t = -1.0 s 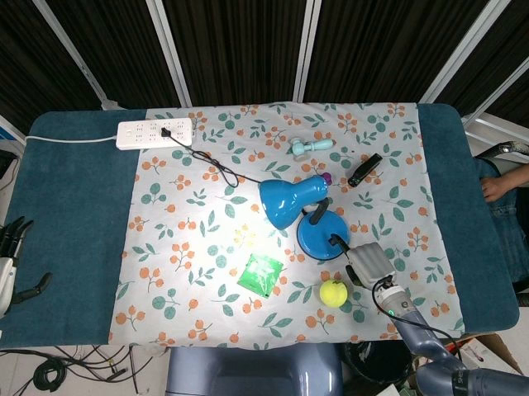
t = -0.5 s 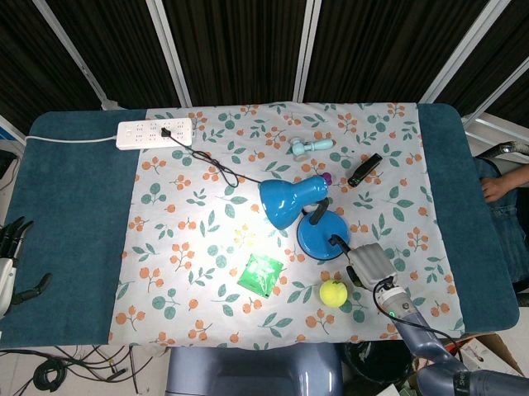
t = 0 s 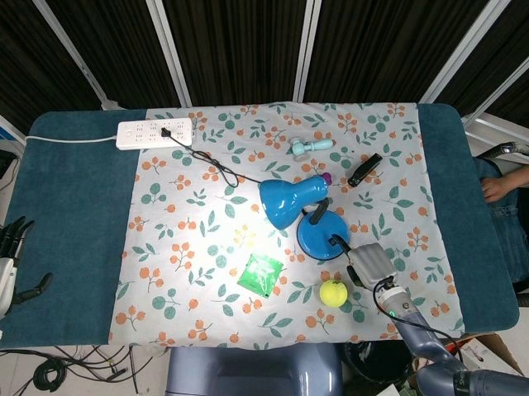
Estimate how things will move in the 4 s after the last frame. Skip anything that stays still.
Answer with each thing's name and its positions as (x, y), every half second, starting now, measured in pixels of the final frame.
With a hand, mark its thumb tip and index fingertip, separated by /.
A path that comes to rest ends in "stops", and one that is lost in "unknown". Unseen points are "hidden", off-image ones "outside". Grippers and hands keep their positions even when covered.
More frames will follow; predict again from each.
right robot hand: (349, 266)/(333, 236) (350, 271)/(331, 241) (348, 271)/(331, 241) (348, 271)/(331, 240) (347, 270)/(331, 240) (347, 266)/(331, 240) (360, 254)/(350, 212) (412, 273)/(415, 225) (436, 289)/(441, 241)

